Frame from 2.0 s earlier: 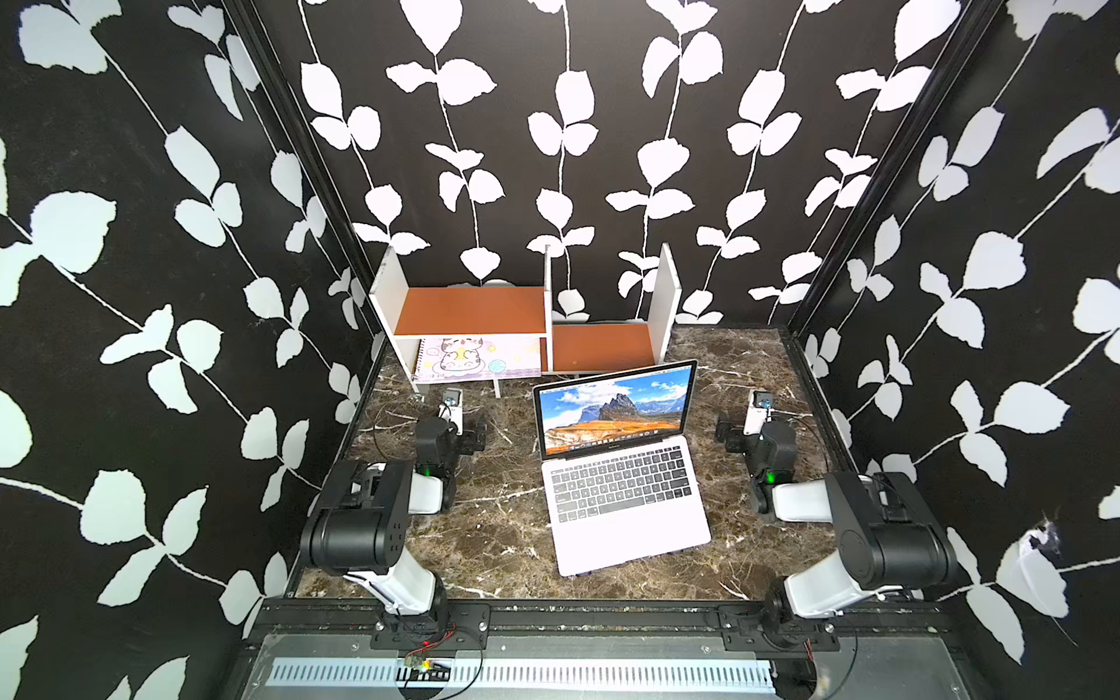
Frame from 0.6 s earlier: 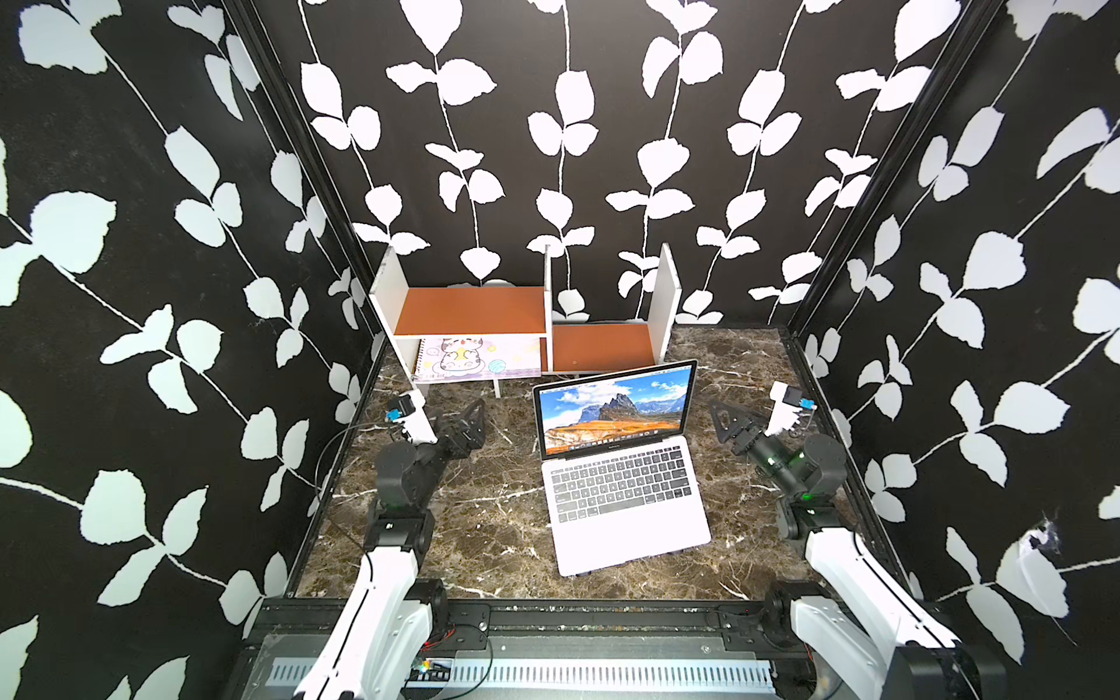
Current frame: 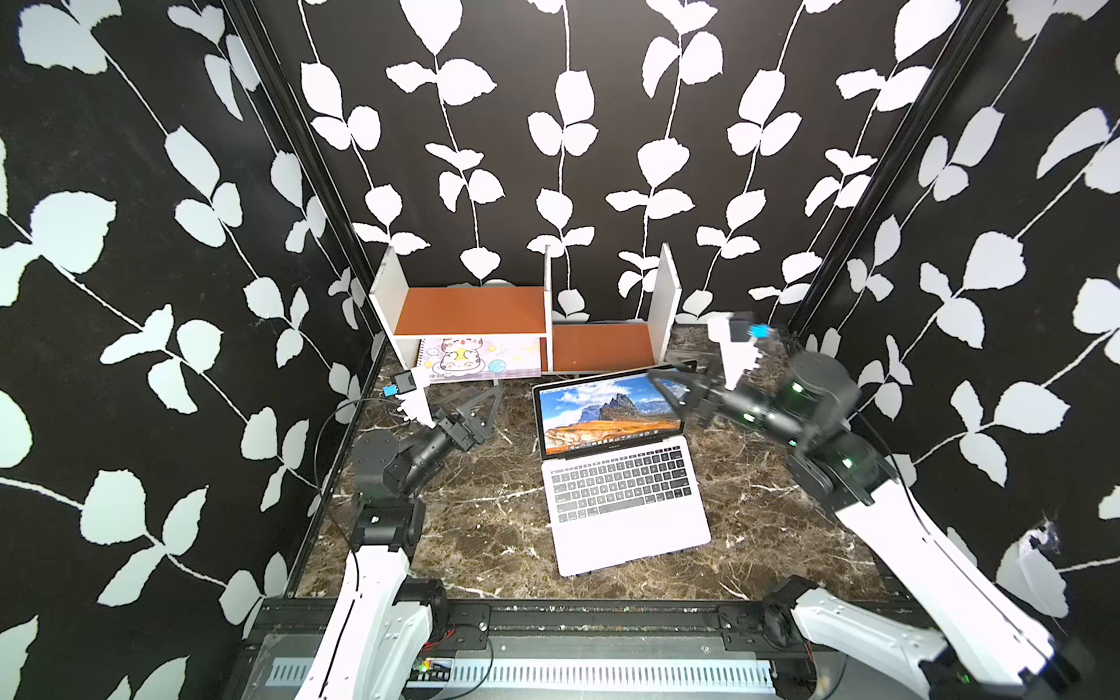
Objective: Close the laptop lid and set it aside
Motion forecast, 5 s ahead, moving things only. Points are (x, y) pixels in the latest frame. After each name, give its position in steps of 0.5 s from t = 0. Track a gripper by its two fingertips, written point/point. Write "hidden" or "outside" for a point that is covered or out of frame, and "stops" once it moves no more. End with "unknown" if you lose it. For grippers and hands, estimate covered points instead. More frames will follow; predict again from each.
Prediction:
silver laptop: (619, 467) (619, 467) (619, 467) (621, 471) (621, 481) (625, 502) stops
robot's left gripper: (474, 389)/(498, 389) (476, 399)/(502, 400) (476, 403)/(503, 405) (475, 403)/(503, 405) (478, 404)/(503, 406) (482, 406)/(504, 408) (507, 416)/(527, 421) (549, 439)/(571, 446) (583, 450)/(603, 456) (601, 462)/(619, 460) (602, 486)/(621, 484)
robot's right gripper: (646, 373)/(664, 355) (594, 349)/(612, 337) (588, 361)/(605, 350) (597, 371)/(614, 361) (617, 389)/(633, 380) (633, 425)/(648, 417) (650, 481)/(664, 474) (640, 492)/(652, 485) (640, 496)/(650, 490) (643, 502)/(652, 496) (645, 505)/(654, 501)

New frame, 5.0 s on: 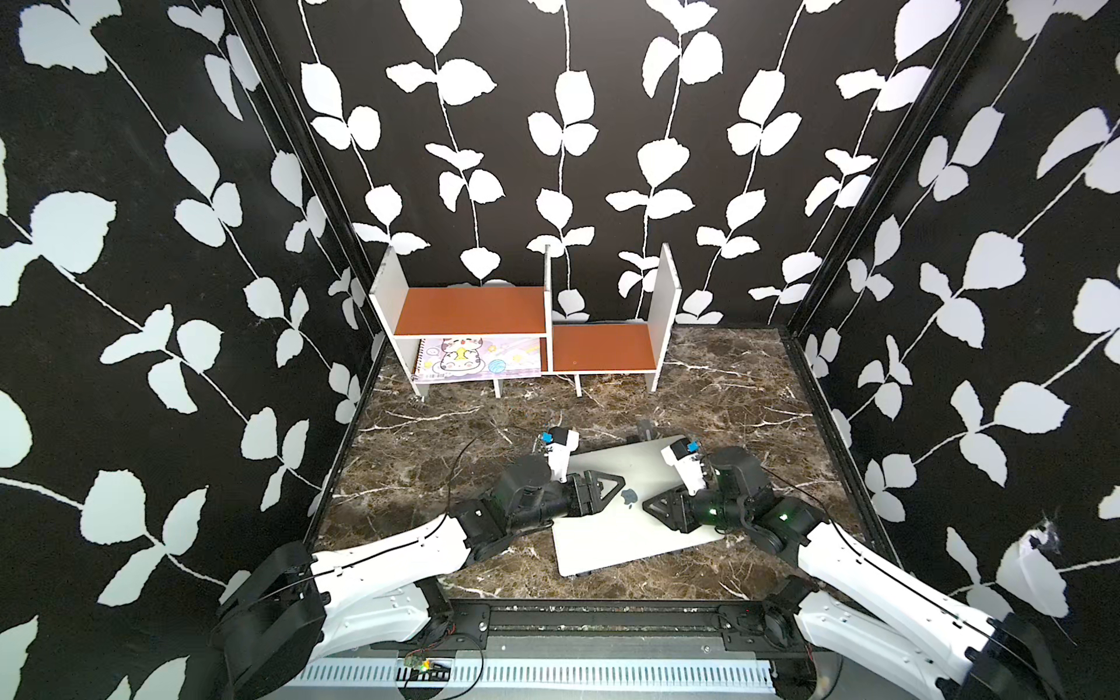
robot's left gripper: (602, 486)/(621, 484) (595, 519)/(611, 516) (590, 516)/(609, 519) (536, 484)/(572, 503) (529, 506)/(563, 511) (538, 503)/(569, 506) (539, 504)/(570, 506) (541, 507)/(571, 508) (546, 506)/(570, 507) (558, 506)/(575, 506) (565, 496)/(580, 496)
robot's right gripper: (645, 505)/(654, 501) (646, 509)/(657, 505) (650, 506)/(660, 501) (678, 476)/(689, 478) (679, 472)/(689, 476) (682, 471)/(692, 475) (683, 472)/(694, 476) (683, 473)/(694, 477) (687, 475)/(701, 481) (680, 476)/(692, 483) (675, 477)/(686, 483)

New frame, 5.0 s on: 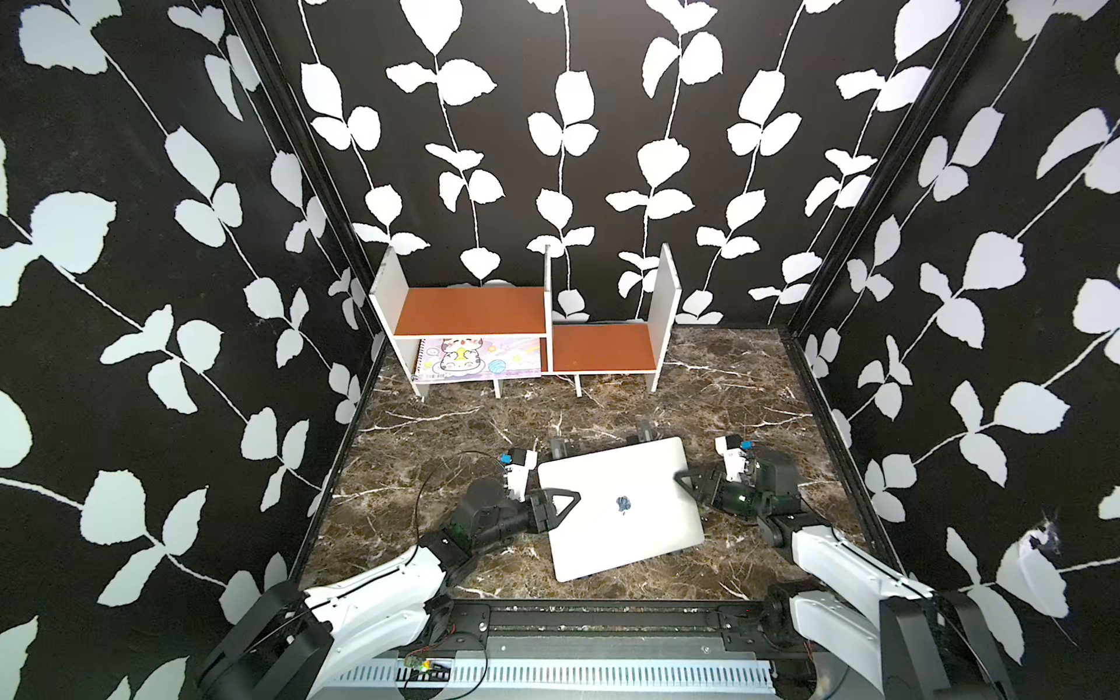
silver laptop: (619, 508) (619, 511) (623, 508) (610, 468) (616, 461) (618, 459) (621, 476) (635, 444) (663, 378) (637, 357) (629, 337)
robot's left gripper: (564, 499)/(579, 498) (575, 489)/(583, 489) (579, 480)/(582, 480) (557, 446)/(558, 446) (564, 434)/(563, 433) (563, 431)/(562, 430) (537, 414)/(537, 411) (479, 421)/(479, 428) (461, 423)/(453, 442) (550, 425)/(554, 440) (562, 379)/(573, 392)
robot's right gripper: (675, 477)/(686, 483) (671, 478)/(681, 484) (679, 471)/(688, 477) (684, 456)/(686, 461) (683, 421)/(678, 423) (677, 420)/(673, 420) (680, 432)/(678, 432) (712, 419)/(708, 419) (747, 381)/(741, 381) (721, 358)/(716, 358) (708, 345)/(705, 346)

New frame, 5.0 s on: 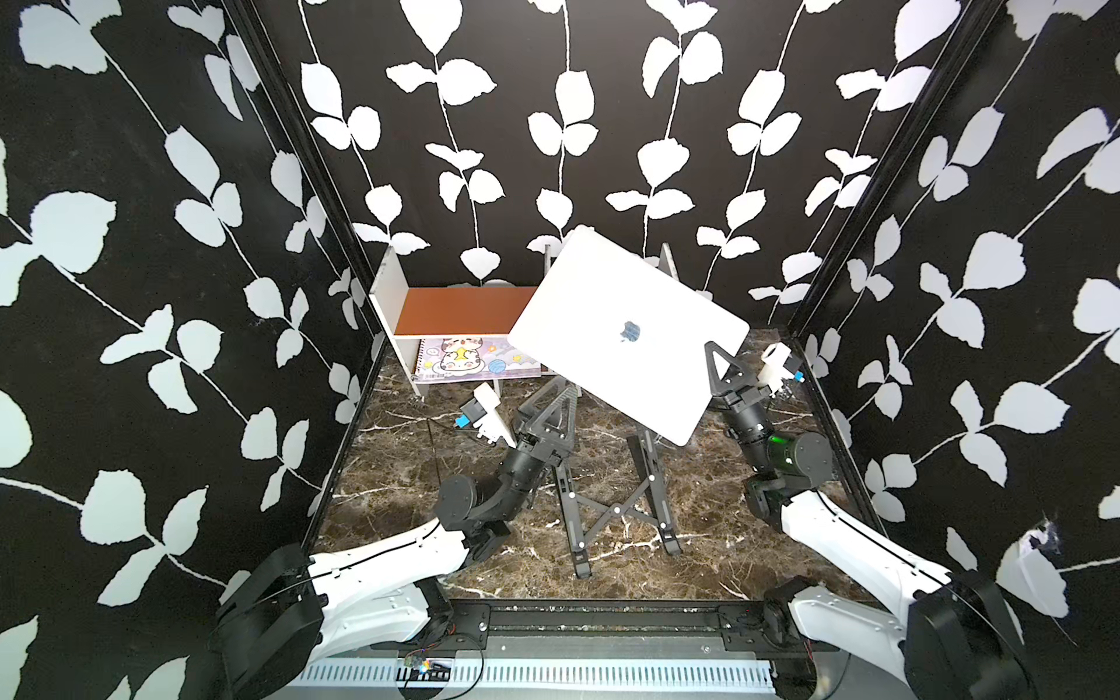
silver laptop: (628, 336) (616, 317) (604, 313) (602, 311) (587, 311) (559, 308) (494, 297) (446, 295) (447, 301) (450, 293) (456, 290)
robot's left gripper: (562, 378)/(574, 390) (563, 358)/(576, 365) (570, 347)/(576, 349) (576, 345)/(580, 347) (579, 344)/(580, 345) (549, 346)/(551, 347) (473, 335)/(474, 334) (440, 330)/(439, 328) (439, 328)/(438, 325) (444, 320)/(443, 317) (454, 318)/(454, 315)
robot's right gripper: (708, 343)/(704, 344) (695, 321)/(691, 322) (689, 316)/(685, 317) (687, 317)/(683, 318) (690, 318)/(685, 318) (698, 324)/(678, 327) (699, 370)/(709, 368) (689, 408)/(709, 406) stops

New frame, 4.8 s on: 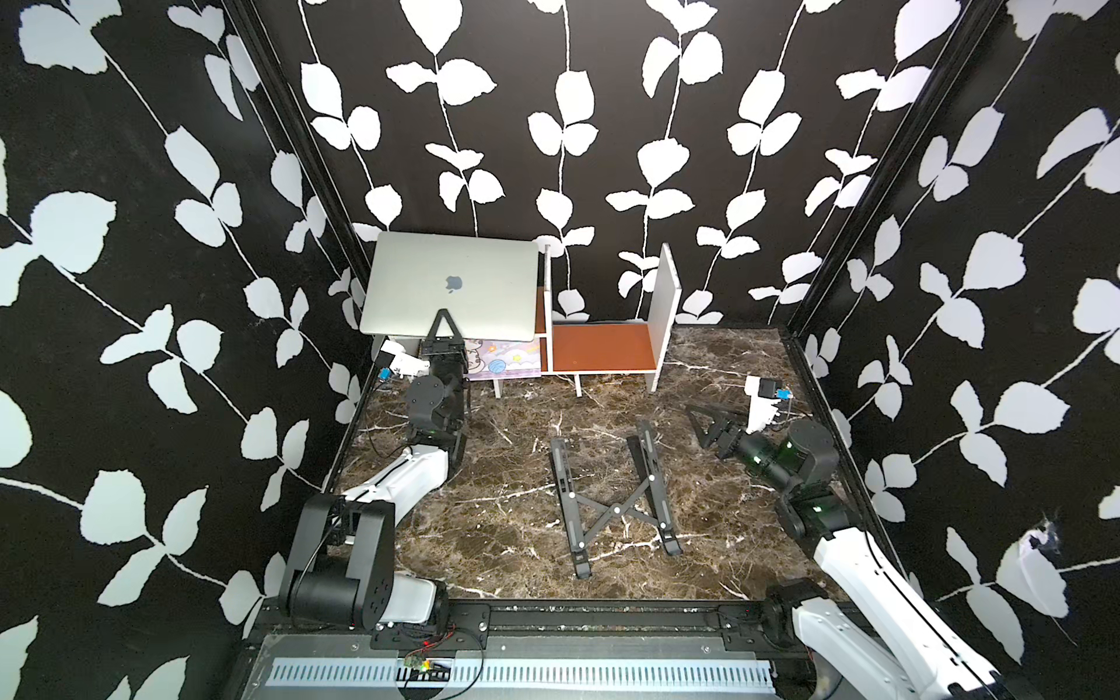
silver laptop: (451, 287) (462, 294) (469, 287) (474, 310) stops
robot's left gripper: (446, 315)/(445, 312) (460, 321)/(460, 318) (468, 310)/(468, 307) (471, 331)/(471, 327) (472, 331)/(469, 319) (472, 358)/(463, 332) (464, 396)/(464, 372) (435, 440)/(479, 430) (418, 445)/(468, 444) (421, 441)/(470, 443) (423, 431)/(472, 432)
robot's right gripper: (687, 407)/(707, 405) (686, 408)/(706, 405) (675, 412)/(692, 411) (692, 392)/(709, 392) (690, 393)/(708, 397) (689, 395)/(707, 400) (690, 398)/(708, 402) (734, 407)/(776, 407) (764, 425)/(818, 440) (755, 445)/(804, 456) (741, 404)/(788, 410)

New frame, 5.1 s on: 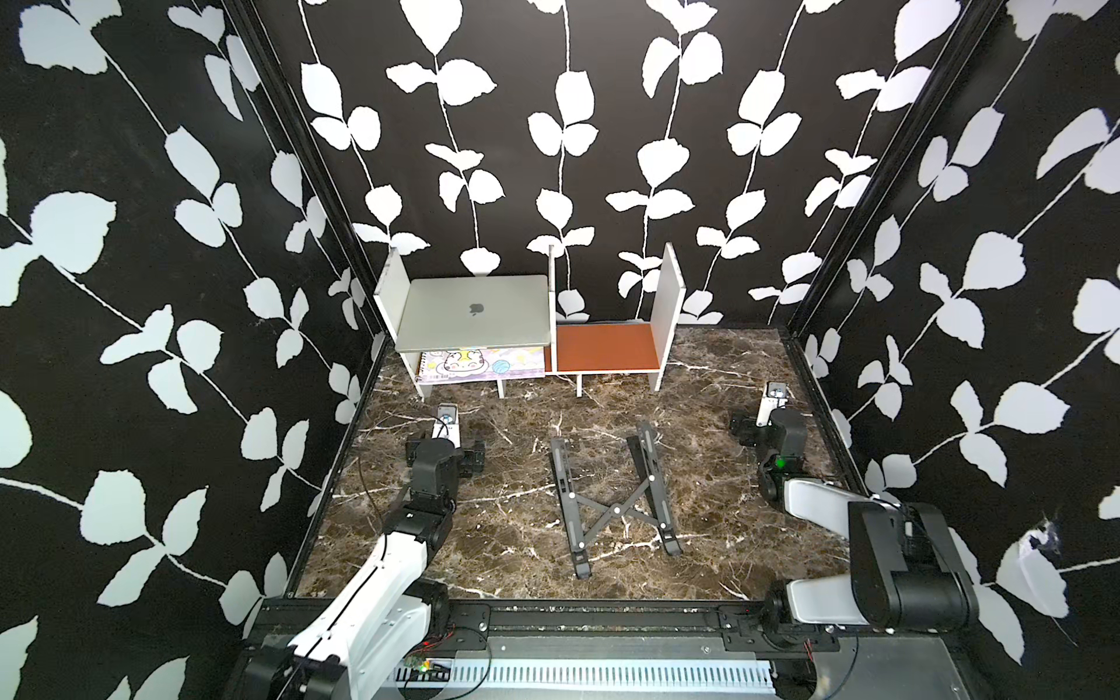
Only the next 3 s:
robot's left gripper: (425, 431)/(473, 432) (427, 420)/(473, 422) (432, 421)/(474, 423) (438, 413)/(480, 417) (433, 421)/(476, 425) stops
robot's right gripper: (739, 406)/(786, 410) (724, 417)/(766, 420) (722, 413)/(765, 416) stops

